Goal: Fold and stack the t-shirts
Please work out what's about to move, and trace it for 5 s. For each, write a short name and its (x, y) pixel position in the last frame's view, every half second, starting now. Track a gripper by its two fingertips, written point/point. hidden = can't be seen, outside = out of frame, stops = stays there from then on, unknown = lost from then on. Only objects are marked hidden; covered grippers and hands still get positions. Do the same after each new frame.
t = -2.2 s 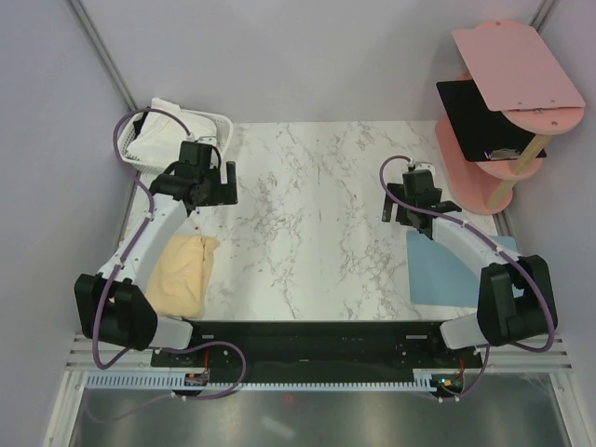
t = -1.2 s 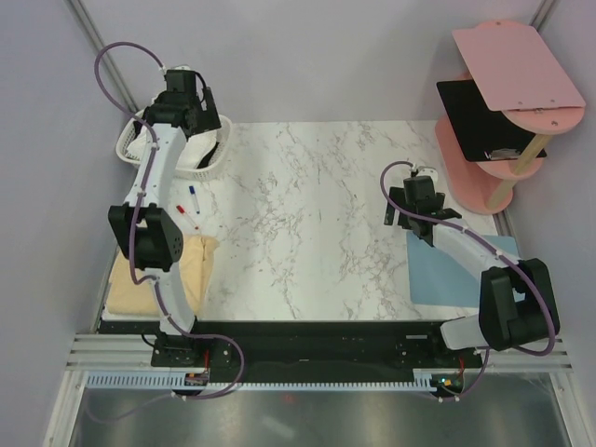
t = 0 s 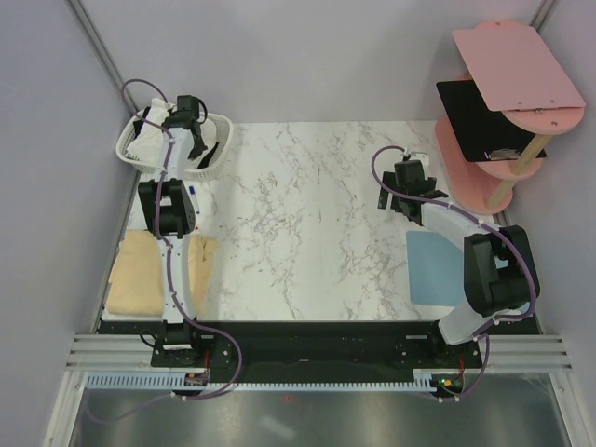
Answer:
white t-shirt with daisy print: (170, 136) (214, 138) (296, 170) (342, 219) (331, 240) (331, 240) (352, 218) (381, 186) (409, 152) (377, 165) (330, 215)
robot's left gripper: (193, 158)/(193, 158) (187, 99)/(187, 99) (323, 93)/(323, 93) (279, 225)/(279, 225) (249, 228)/(278, 219) (246, 225)/(275, 215) (236, 227)/(266, 217) (182, 212)/(213, 197) (171, 219)/(202, 205) (174, 229)/(205, 216) (174, 228)/(205, 216)
robot's right gripper: (387, 201)/(416, 205) (386, 205)/(416, 209) (393, 193)/(423, 200) (395, 204)/(425, 210) (365, 225)/(388, 228) (373, 236)/(380, 237) (389, 195)/(389, 195) (442, 119)/(442, 119) (453, 49)/(453, 49) (367, 75)/(367, 75) (268, 215)/(268, 215)

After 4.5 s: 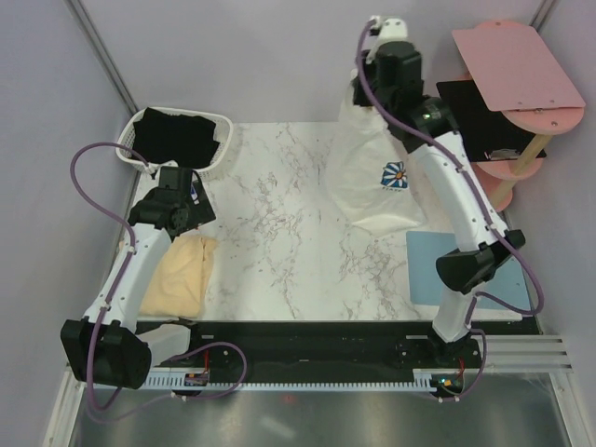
white t-shirt with daisy print: (372, 168) (325, 220) (290, 259) (284, 264) (284, 263) (283, 259) (282, 257) (284, 259) (282, 258) (283, 257) (296, 240)
robot's left gripper: (174, 229)/(205, 216) (174, 229)/(205, 216) (191, 230)/(221, 218) (244, 236)/(270, 232) (260, 243)/(272, 242) (260, 225)/(260, 225) (244, 237)/(244, 237) (248, 271)/(248, 271) (241, 269)/(241, 269) (232, 269)/(232, 269) (215, 220)/(215, 220)
robot's right gripper: (356, 81)/(356, 81) (265, 224)/(265, 224) (211, 285)/(236, 262) (287, 210)/(318, 202) (306, 213)/(337, 208) (323, 215)/(353, 212) (334, 227)/(362, 227) (344, 217)/(370, 220) (354, 210)/(381, 214) (369, 217)/(369, 217) (400, 175)/(400, 175)

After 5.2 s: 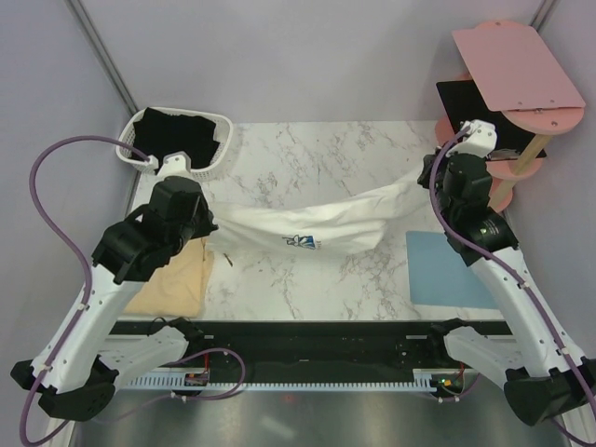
white t-shirt with daisy print: (312, 223) (306, 258) (304, 260) (303, 261) (303, 261) (303, 261) (303, 261) (299, 256) stops
robot's left gripper: (210, 214)/(210, 214) (223, 274)/(223, 274) (207, 295)/(237, 284) (230, 241)/(263, 236) (289, 197)/(318, 199) (318, 213)/(329, 215) (307, 213)/(307, 213) (248, 192)/(248, 192) (227, 185)/(227, 185) stops
robot's right gripper: (428, 157)/(428, 157) (395, 232)/(426, 239) (387, 221)/(418, 227) (391, 218)/(421, 225) (400, 218)/(428, 227) (403, 224)/(430, 235) (401, 229)/(426, 241) (408, 230)/(432, 244) (411, 236)/(428, 247) (405, 253)/(420, 264) (405, 261)/(406, 262)

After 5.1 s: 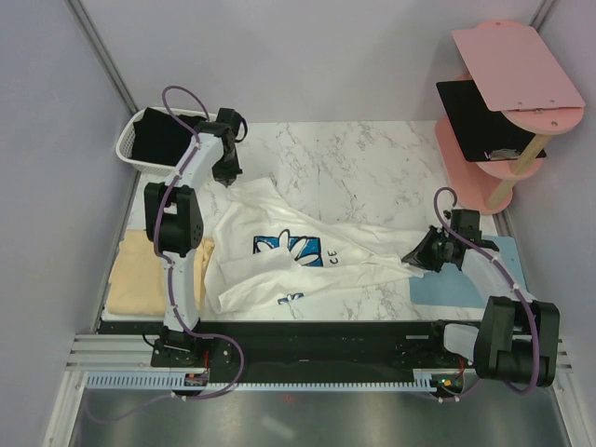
white t-shirt with daisy print: (296, 253) (310, 232) (296, 193) (295, 214) (307, 230) (319, 246) (324, 247) (326, 240) (326, 241) (328, 252) (331, 256)
robot's left gripper: (228, 186)/(228, 186) (216, 147)/(216, 147) (152, 132)/(152, 132) (95, 178)/(95, 178) (116, 135)/(116, 135) (236, 124)/(236, 124) (263, 141)/(263, 141) (253, 130)/(253, 130) (243, 164)/(243, 164) (236, 203)/(236, 203) (235, 231)/(235, 231)
robot's right gripper: (404, 259)/(404, 259) (423, 180)/(423, 180) (454, 138)/(454, 138) (507, 145)/(507, 145) (495, 143)/(495, 143) (416, 173)/(416, 173) (405, 170)/(405, 170) (414, 153)/(414, 153) (412, 168)/(412, 168) (415, 192)/(415, 192) (422, 205)/(422, 205)

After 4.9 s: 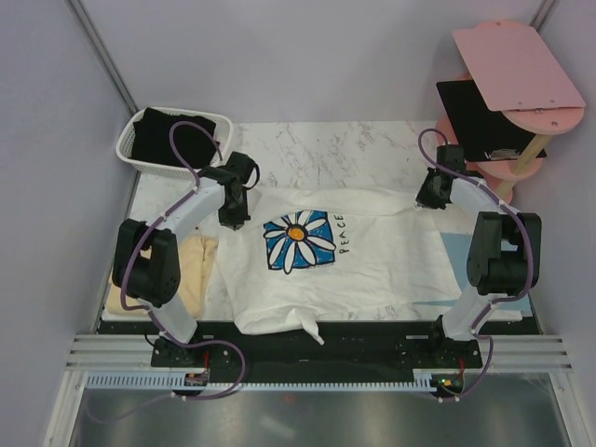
robot's left gripper: (236, 228)/(236, 228) (235, 242)/(235, 242) (221, 251)/(253, 250) (246, 209)/(271, 210) (251, 203)/(268, 204) (253, 228)/(253, 228) (264, 262)/(264, 262) (257, 250)/(275, 252) (254, 270)/(269, 264) (255, 261)/(268, 251) (261, 240)/(266, 236)
robot's right gripper: (421, 204)/(421, 204) (424, 213)/(424, 213) (413, 208)/(440, 219) (413, 199)/(441, 210) (409, 199)/(437, 210) (405, 201)/(433, 211) (403, 202)/(431, 212) (399, 203)/(427, 212) (398, 203)/(425, 211) stops

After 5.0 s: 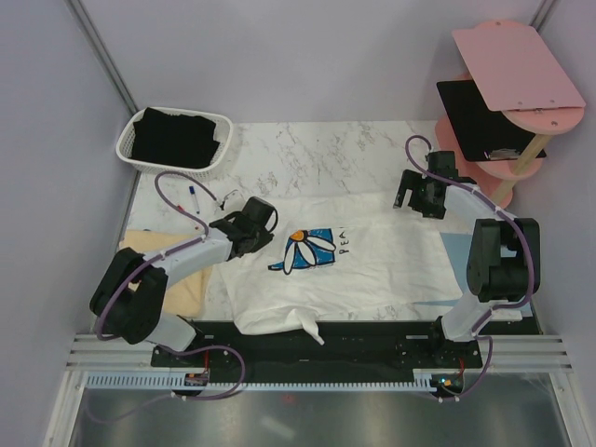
white t-shirt with daisy print: (332, 258) (332, 258) (332, 258) (332, 258) (332, 258) (332, 259) (332, 260) (332, 259) (331, 256) (327, 241) (322, 227)
robot's left gripper: (261, 240)/(266, 236) (250, 233)/(263, 224) (246, 251)/(259, 243) (251, 249)/(263, 242) (259, 245)/(259, 245) (264, 255)/(264, 255) (249, 253)/(267, 246) (247, 222)/(247, 222) (251, 226)/(251, 226) (261, 197)/(261, 197) (260, 175)/(260, 175)
robot's right gripper: (395, 206)/(422, 215) (395, 206)/(422, 215) (395, 207)/(422, 215) (394, 208)/(421, 216) (390, 210)/(417, 218) (389, 210)/(416, 217) (390, 210)/(416, 217) (401, 211)/(401, 211) (391, 207)/(391, 207) (391, 194)/(391, 194) (389, 178)/(389, 178)

